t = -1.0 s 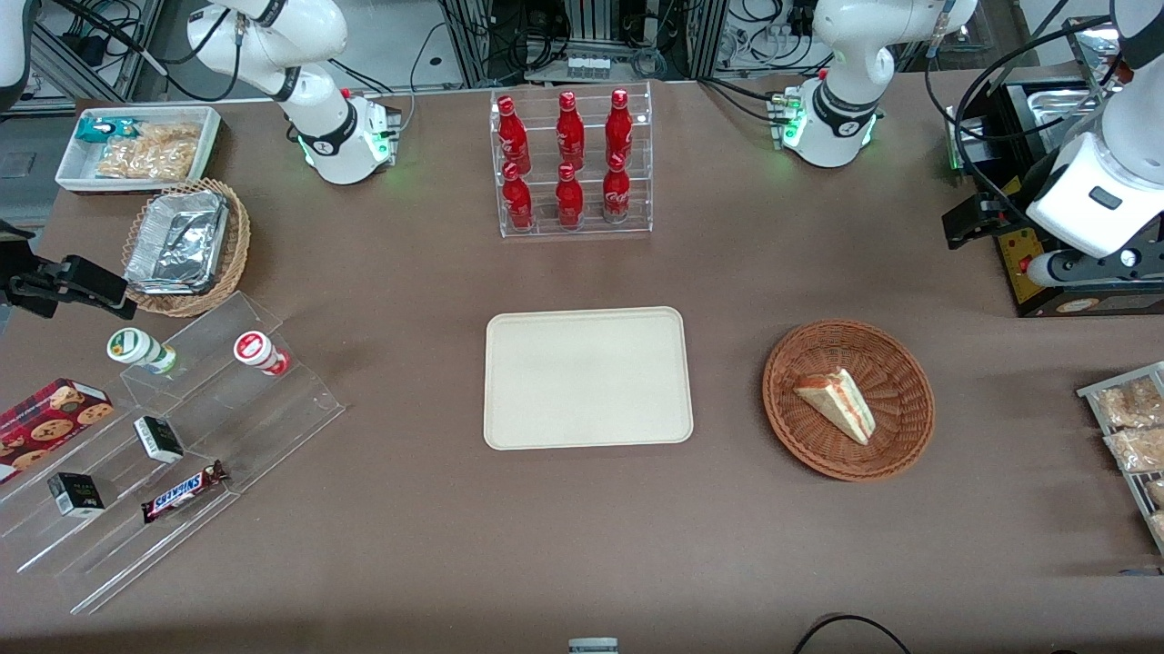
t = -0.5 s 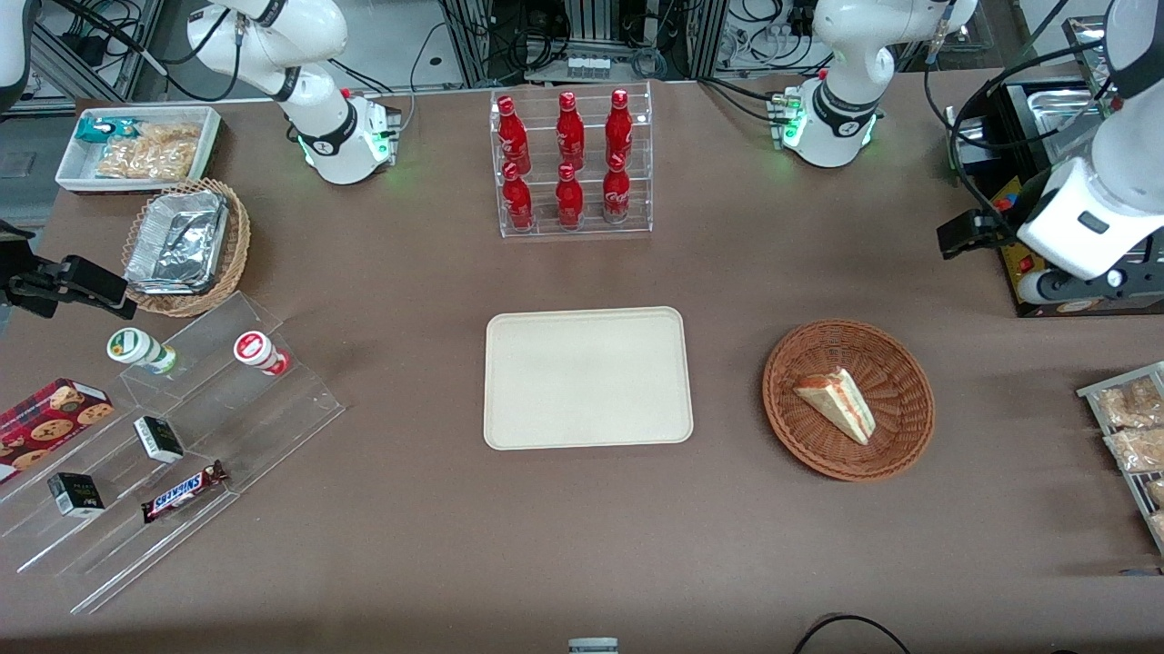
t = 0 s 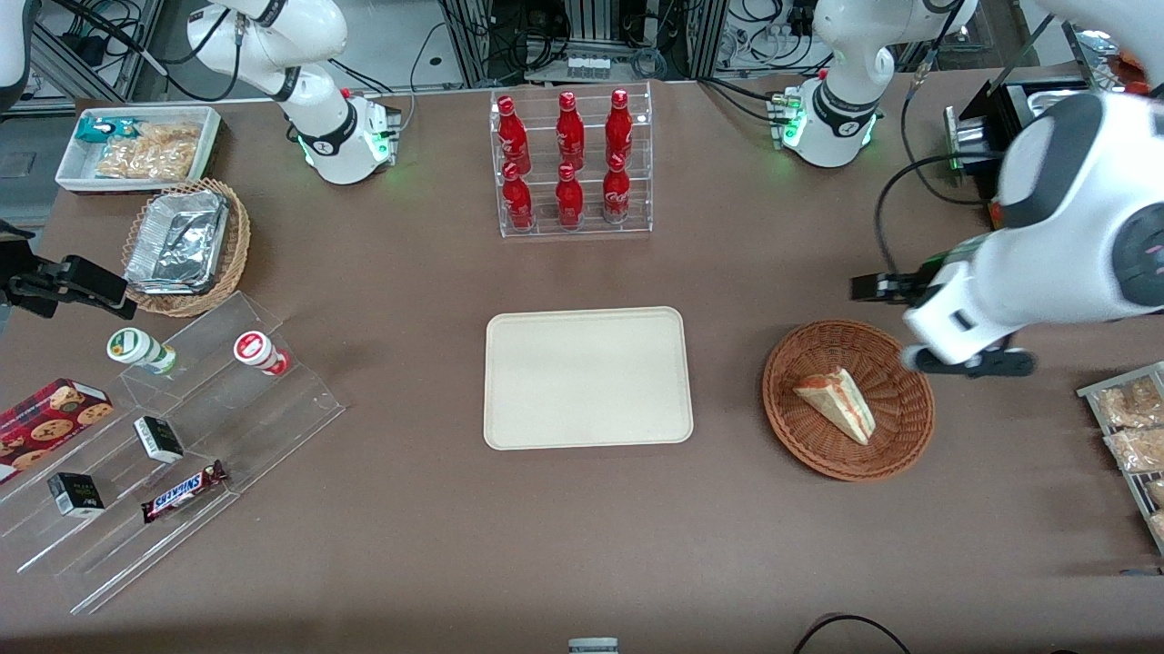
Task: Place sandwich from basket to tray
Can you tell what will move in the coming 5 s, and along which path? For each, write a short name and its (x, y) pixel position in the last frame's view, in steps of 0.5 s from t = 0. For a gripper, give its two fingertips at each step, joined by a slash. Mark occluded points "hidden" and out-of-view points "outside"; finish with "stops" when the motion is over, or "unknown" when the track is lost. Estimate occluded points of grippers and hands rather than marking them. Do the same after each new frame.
triangular sandwich: (838, 401) (838, 401) (838, 401) (838, 401) (838, 401) (838, 401) (838, 401) (778, 395) (636, 387) (577, 372) (571, 367)
gripper: (863, 293)/(930, 295) (723, 307)/(784, 315) (754, 333)/(814, 320) (804, 368)/(852, 337) (811, 388)/(847, 352) (819, 394)/(851, 358) (827, 389)/(842, 372) (771, 386)/(784, 376) (621, 359)/(629, 357) (570, 340)/(578, 340) (564, 349)/(589, 348)

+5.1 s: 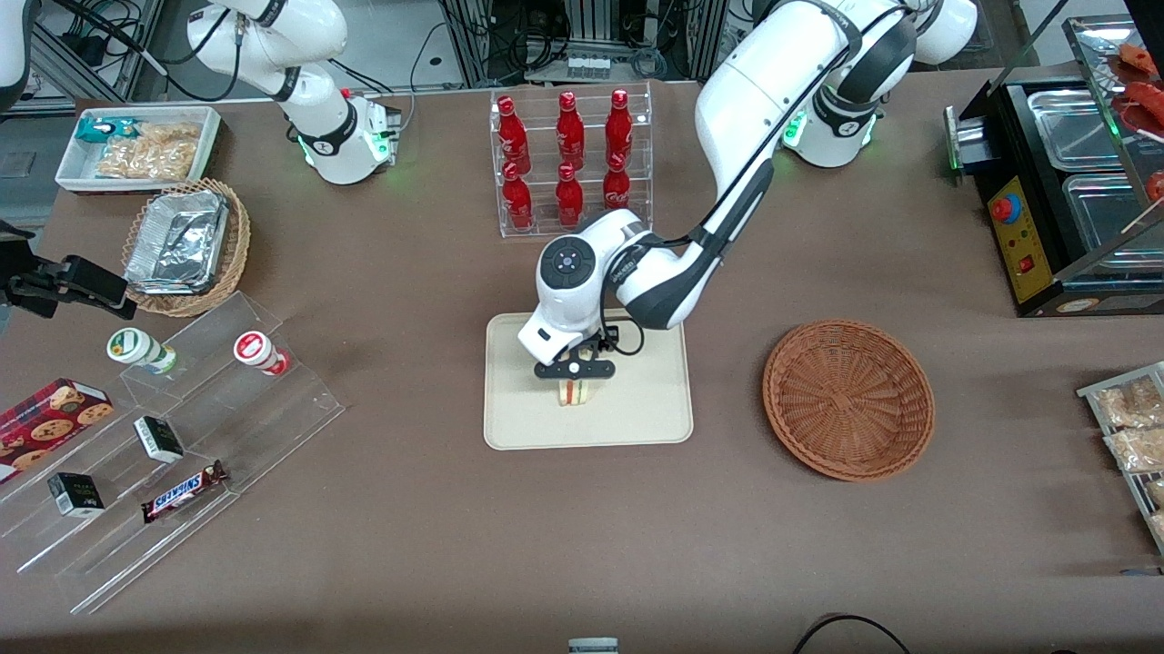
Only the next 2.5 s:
gripper: (562, 355)/(595, 354) (591, 383)/(645, 377) (763, 368)/(831, 367) (903, 303)/(980, 310) (936, 255)/(1018, 260) (930, 257)/(1011, 262)

